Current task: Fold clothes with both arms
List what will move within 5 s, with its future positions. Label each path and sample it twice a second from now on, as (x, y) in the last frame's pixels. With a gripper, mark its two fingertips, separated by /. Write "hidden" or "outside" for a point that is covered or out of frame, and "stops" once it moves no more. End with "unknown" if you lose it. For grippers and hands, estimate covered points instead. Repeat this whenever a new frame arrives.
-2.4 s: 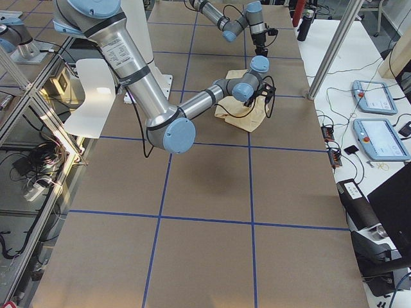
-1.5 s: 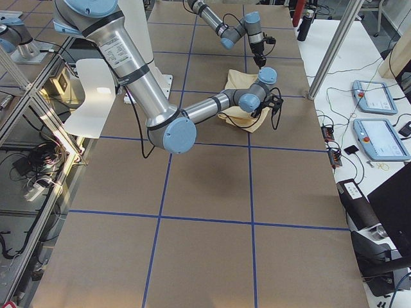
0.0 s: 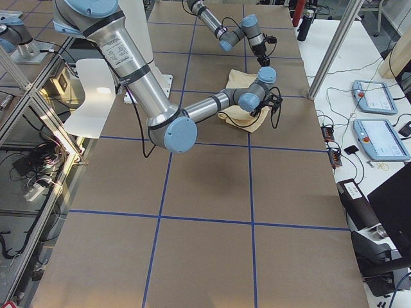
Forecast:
pale yellow shirt: (247, 99) (247, 99) (247, 99) (247, 99) (247, 99) (247, 99) (247, 99) (247, 99) (246, 99) (245, 98) (234, 96)
robot's left gripper: (267, 73)/(267, 73) (266, 73)/(267, 74) (263, 70)/(269, 71) (255, 62)/(260, 63) (250, 55)/(255, 55) (248, 53)/(253, 53) stops
robot's right gripper: (255, 116)/(255, 116) (255, 115)/(255, 116) (259, 110)/(253, 120) (252, 106)/(246, 119) (229, 101)/(225, 115) (221, 105)/(217, 118) (223, 106)/(219, 118) (223, 107)/(219, 119) (222, 111)/(220, 116) (219, 110)/(218, 111) (204, 101)/(203, 101)

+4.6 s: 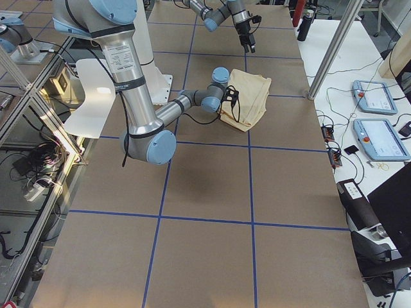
pale yellow shirt: (245, 98) (232, 96) (220, 94) (213, 93) stops
robot's left gripper: (248, 53)/(253, 53) (246, 52)/(252, 52) (245, 51)/(250, 51) (242, 50)/(248, 50) (240, 53)/(245, 53) (236, 62)/(241, 64) (234, 68)/(238, 71) (233, 70)/(237, 73) (233, 71)/(237, 74) (233, 72)/(237, 75) (235, 75)/(235, 75)
robot's right gripper: (217, 109)/(217, 110) (201, 99)/(201, 100) (187, 86)/(187, 86) (182, 80)/(182, 81) (188, 75)/(184, 83) (208, 71)/(201, 83) (215, 69)/(208, 81) stops

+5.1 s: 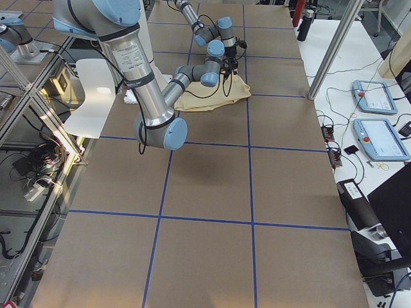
pale yellow shirt: (212, 92) (218, 92) (224, 91) (231, 90) (236, 89) stops
robot's left gripper: (235, 75)/(235, 75) (239, 76)/(240, 76) (252, 78)/(252, 78) (262, 77)/(263, 77) (267, 74)/(267, 74) (262, 66)/(266, 67) (249, 51)/(255, 52) (240, 43)/(246, 44) (238, 43)/(244, 44) stops
robot's right gripper: (216, 70)/(209, 83) (216, 71)/(210, 84) (218, 73)/(212, 86) (220, 74)/(213, 87) (221, 75)/(214, 88) (221, 76)/(217, 90) (218, 82)/(218, 94) (212, 85)/(213, 95) (208, 87)/(210, 96) (207, 91)/(210, 99) (207, 93)/(210, 101)

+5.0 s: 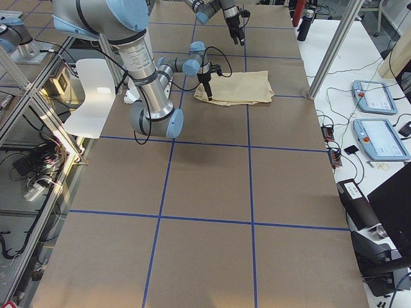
robot's right gripper: (207, 93)/(210, 100) (208, 94)/(211, 102) (210, 96)/(213, 104) (214, 102)/(217, 110) (215, 104)/(219, 112) (224, 92)/(229, 101) (230, 89)/(235, 98) (230, 92)/(232, 97) (227, 94)/(229, 98) (228, 98)/(228, 98) (227, 103)/(227, 103)

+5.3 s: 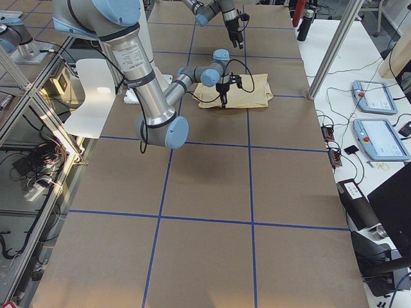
robot's left gripper: (236, 48)/(241, 50) (236, 49)/(241, 50) (233, 50)/(238, 50) (220, 60)/(226, 60) (210, 71)/(216, 72) (207, 75)/(213, 77) (207, 78)/(212, 80) (208, 78)/(209, 79) stops
robot's right gripper: (224, 108)/(224, 108) (226, 102)/(227, 108) (229, 91)/(230, 102) (225, 80)/(224, 92) (223, 78)/(221, 90) (223, 78)/(221, 90) (223, 78)/(221, 90) (222, 78)/(221, 90) (216, 79)/(213, 90) (208, 85)/(202, 96) (206, 92)/(198, 101)

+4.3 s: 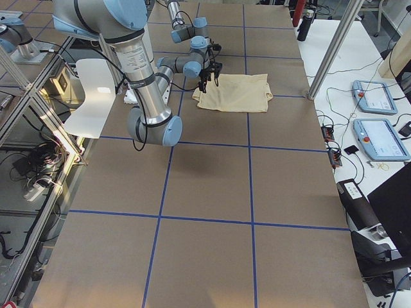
robot's right gripper: (210, 82)/(205, 93) (207, 90)/(200, 99) (205, 94)/(197, 102) (204, 94)/(195, 103) (204, 95)/(195, 103) (203, 96)/(195, 104) (202, 97)/(195, 103) (202, 97)/(195, 102) (201, 97)/(196, 102) (199, 97)/(197, 99) (198, 98)/(198, 98)

